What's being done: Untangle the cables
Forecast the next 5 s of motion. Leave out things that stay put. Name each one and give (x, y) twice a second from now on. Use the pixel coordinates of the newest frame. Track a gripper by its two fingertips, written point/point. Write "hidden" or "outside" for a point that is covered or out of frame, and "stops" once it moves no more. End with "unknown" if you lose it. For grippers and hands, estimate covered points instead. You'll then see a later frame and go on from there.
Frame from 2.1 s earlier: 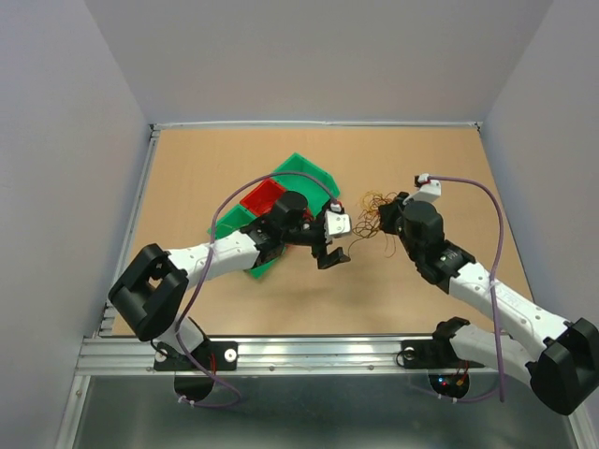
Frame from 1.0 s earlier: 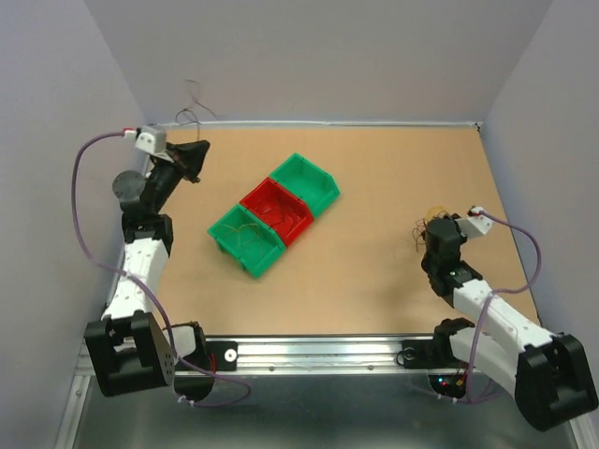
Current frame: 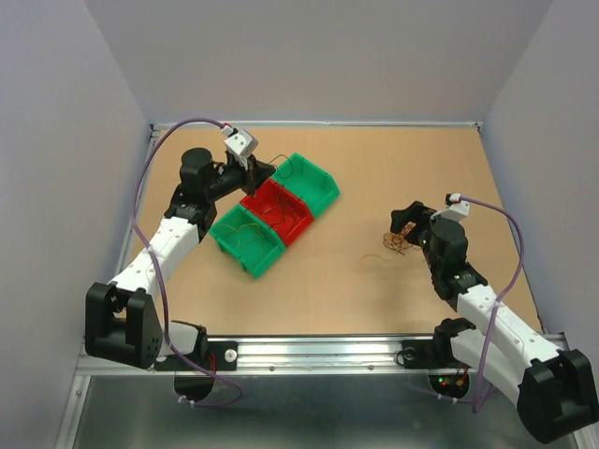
tangled cable bundle: (399, 241) (399, 241) (399, 241) (399, 241) (399, 241) (399, 241) (399, 241) (399, 241) (399, 241) (347, 226) (379, 233)
dark red cable: (279, 170) (279, 175) (279, 183) (273, 182) (272, 194) (275, 207) (278, 211) (278, 211) (278, 211) hidden hidden
brown cable: (399, 241) (399, 241) (399, 241) (399, 241) (399, 241) (399, 241) (399, 241) (399, 241) (399, 241) (350, 231) (385, 238)
yellow cable: (397, 241) (397, 241) (397, 241) (397, 241) (397, 241) (397, 241) (397, 241) (397, 241) (397, 241) (344, 222) (376, 235)
yellow cable: (397, 241) (397, 241) (397, 241) (397, 241) (397, 241) (397, 241) (397, 241) (397, 241) (397, 241) (344, 222) (376, 235)
robot's left gripper: (275, 168)/(275, 168) (276, 177)/(276, 177) (274, 184)/(274, 184) (268, 181)/(268, 181) (268, 188)/(268, 188) (271, 199)/(271, 199) (260, 189)/(278, 210) (256, 167)/(279, 192) (295, 152)/(317, 176) (317, 194)/(330, 222) (328, 205)/(338, 233)
robot's right gripper: (395, 210)/(419, 219) (394, 208)/(419, 215) (393, 208)/(417, 215) (394, 208)/(418, 215) (394, 207)/(418, 214) (395, 206)/(419, 213) (391, 210)/(415, 217) (402, 222)/(424, 231) (399, 225)/(415, 230) (368, 205)/(368, 205) (373, 207)/(373, 207)

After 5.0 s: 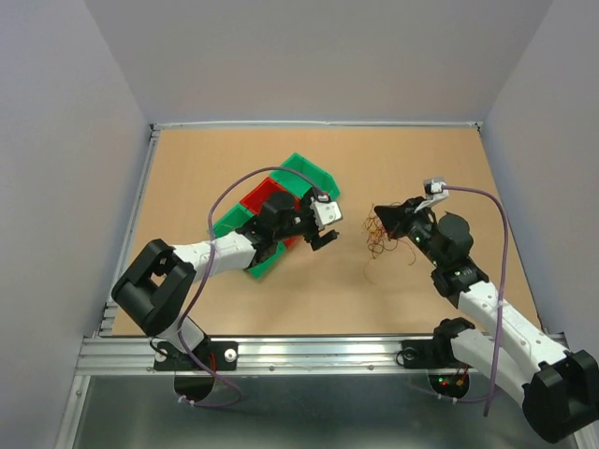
tangled cable bundle: (382, 234) (368, 256) (365, 268) (365, 268) (366, 267) (367, 267) (369, 250) (370, 228) (367, 206) (396, 192) (428, 210)
brown cable: (387, 239) (374, 260) (371, 270) (371, 270) (371, 270) (374, 267) (374, 247) (374, 222) (377, 194) (348, 159) (218, 116)
yellow cable: (378, 236) (364, 255) (360, 264) (360, 264) (361, 264) (362, 265) (364, 250) (367, 230) (369, 207) (399, 193) (427, 207)
yellow cable: (378, 236) (364, 255) (360, 264) (360, 264) (361, 264) (362, 265) (364, 250) (367, 230) (369, 207) (399, 193) (427, 207)
robot's left gripper: (329, 205)/(339, 233) (331, 206)/(340, 235) (339, 219)/(342, 247) (359, 242)/(358, 267) (378, 254)/(379, 267) (377, 256)/(377, 256) (372, 223)/(372, 223) (384, 202)/(384, 202) (399, 174)/(399, 174) (333, 117)/(333, 117) (216, 82)/(216, 82)
robot's right gripper: (374, 207)/(374, 207) (364, 220)/(364, 220) (352, 232)/(353, 230) (402, 203)/(415, 205) (432, 208)/(444, 216) (395, 217)/(415, 219) (369, 233)/(384, 218) (360, 240)/(373, 222) (359, 218)/(364, 215) (407, 198)/(407, 198) (450, 213)/(453, 216)

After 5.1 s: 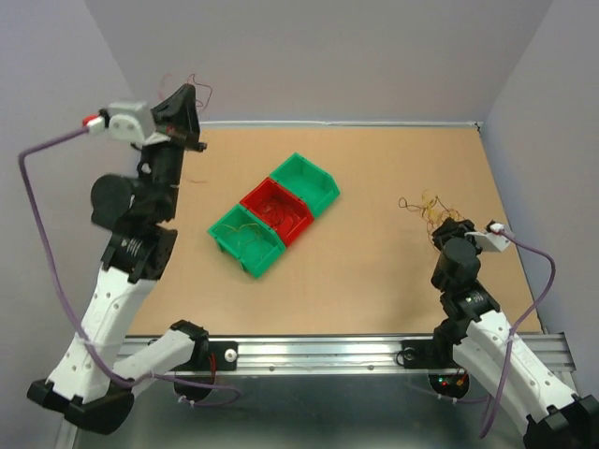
tangled cable bundle: (434, 215) (434, 245) (433, 256) stops
brown cable: (187, 108) (281, 159) (317, 175) (312, 168) (312, 129) (311, 118) (310, 124) (313, 113) (310, 165) (310, 180) (310, 185)
yellow cable: (432, 210) (436, 243) (437, 256) stops
yellow cable: (432, 210) (436, 243) (437, 256) stops
robot's left gripper: (195, 83)/(195, 83) (283, 121)/(283, 121) (308, 136)/(308, 136) (311, 139)/(311, 139) (305, 83)/(305, 83) (315, 100)/(315, 100) (311, 93)/(311, 93) (310, 73)/(310, 73) (313, 147)/(313, 147) (319, 158)/(319, 158) (309, 168)/(309, 168)
robot's right gripper: (451, 217)/(457, 223) (419, 215)/(446, 227) (402, 217)/(430, 219) (398, 218)/(426, 219) (397, 217)/(424, 217) stops

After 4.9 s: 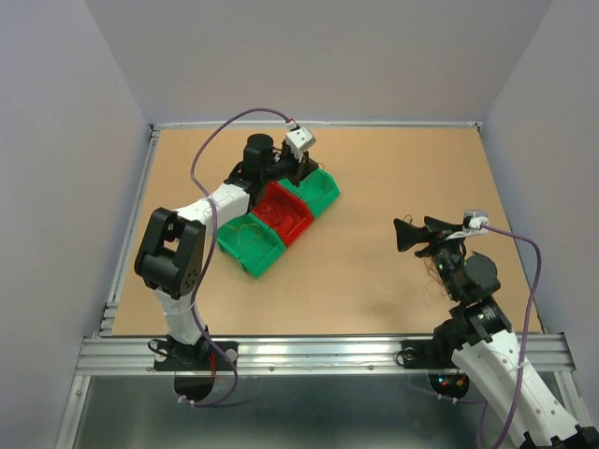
tangled cable bundle: (433, 256) (433, 256) (433, 256) (433, 256) (433, 256) (433, 256) (431, 256) (377, 230) (361, 246) (352, 251) (351, 258)
yellow cable: (437, 256) (437, 256) hidden hidden hidden hidden (433, 256) (370, 217) (360, 221) (349, 233) (345, 240)
yellow cable: (437, 256) (437, 256) hidden hidden hidden hidden (433, 256) (373, 222) (361, 236) (352, 244) (350, 250)
robot's left gripper: (317, 165)/(317, 165) (305, 171)/(305, 171) (306, 189)/(308, 192) (304, 168)/(314, 184) (292, 160)/(305, 176) (275, 158)/(299, 178) (269, 157)/(296, 177) (294, 169)/(315, 197) (315, 188)/(329, 221) (324, 205)/(334, 238) (321, 198)/(331, 229)
robot's right gripper: (394, 219)/(421, 216) (393, 220)/(420, 217) (387, 223)/(413, 221) (385, 224)/(412, 224) (385, 224)/(412, 225) (414, 224)/(440, 237) (418, 235)/(430, 240) (381, 215)/(381, 215) (371, 222)/(371, 222) (363, 233)/(363, 233) (358, 239)/(358, 239)

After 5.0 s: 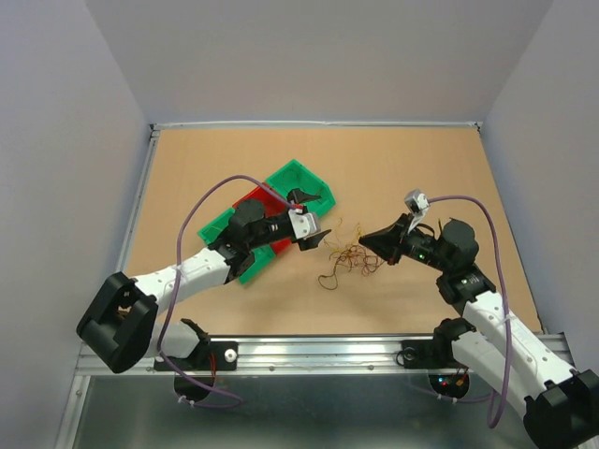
row of green and red bins: (269, 220) (269, 220) (269, 220) (269, 220) (269, 220) (269, 220) (269, 220) (269, 220) (269, 220) (271, 214) (275, 207)
dark red cable: hidden hidden hidden (270, 220) (270, 220) (270, 220) (270, 220) (270, 220) (270, 220) (274, 214) (278, 208)
brown cable: (304, 192) (304, 192) (304, 192) (304, 192) (304, 192) (304, 192) (304, 192) (304, 192) (304, 192) (306, 185) (308, 178)
yellow cable: (344, 240) (342, 242) (346, 236) (373, 157) (344, 150) (278, 190) (256, 223) (242, 239) (241, 246) (247, 245) (253, 237)
robot's left gripper: (321, 198)/(331, 229) (328, 208)/(333, 228) (349, 210)/(349, 210) (363, 157)/(363, 157) (285, 70)/(285, 70) (245, 157)/(245, 157) (234, 199)/(234, 199) (217, 219)/(217, 219) (226, 235)/(226, 235) (235, 234)/(235, 234) (247, 217)/(253, 223)
robot's right gripper: (358, 240)/(358, 240) (355, 243)/(355, 243) (348, 242)/(361, 228) (339, 237)/(348, 229) (364, 223)/(368, 222) (369, 215)/(393, 213) (369, 217)/(392, 214) (368, 217)/(392, 215) (367, 218)/(391, 215) (366, 219)/(389, 216) (361, 228)/(385, 226)

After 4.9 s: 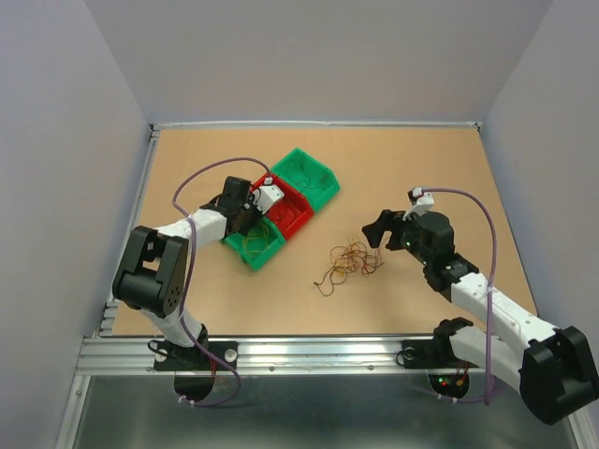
tangled cable bundle: (351, 263) (351, 263) (351, 263) (351, 263) (351, 263) (345, 262) (331, 259) (320, 257) (332, 238) (381, 238) (384, 261)
yellow cable: (349, 259) (349, 259) (349, 259) (349, 259) (349, 259) (344, 255) (330, 246) (327, 221) (314, 135) (228, 172) (256, 232)
robot's left gripper: (247, 219)/(252, 225) (237, 199)/(250, 212) (273, 206)/(285, 228) (333, 212)/(342, 238) (360, 217)/(365, 238) (343, 239)/(343, 239) (336, 214)/(336, 214) (341, 197)/(341, 197) (293, 105)/(293, 105) (235, 135)/(235, 135) (257, 187)/(257, 187)
robot's right gripper: (361, 228)/(385, 225) (361, 229)/(384, 226) (363, 233)/(383, 231) (406, 205)/(429, 212) (406, 210)/(430, 218) (384, 220)/(405, 217) (344, 250)/(356, 235) (309, 255)/(315, 236) (324, 220)/(324, 220) (382, 214)/(392, 213) (371, 222)/(400, 219)

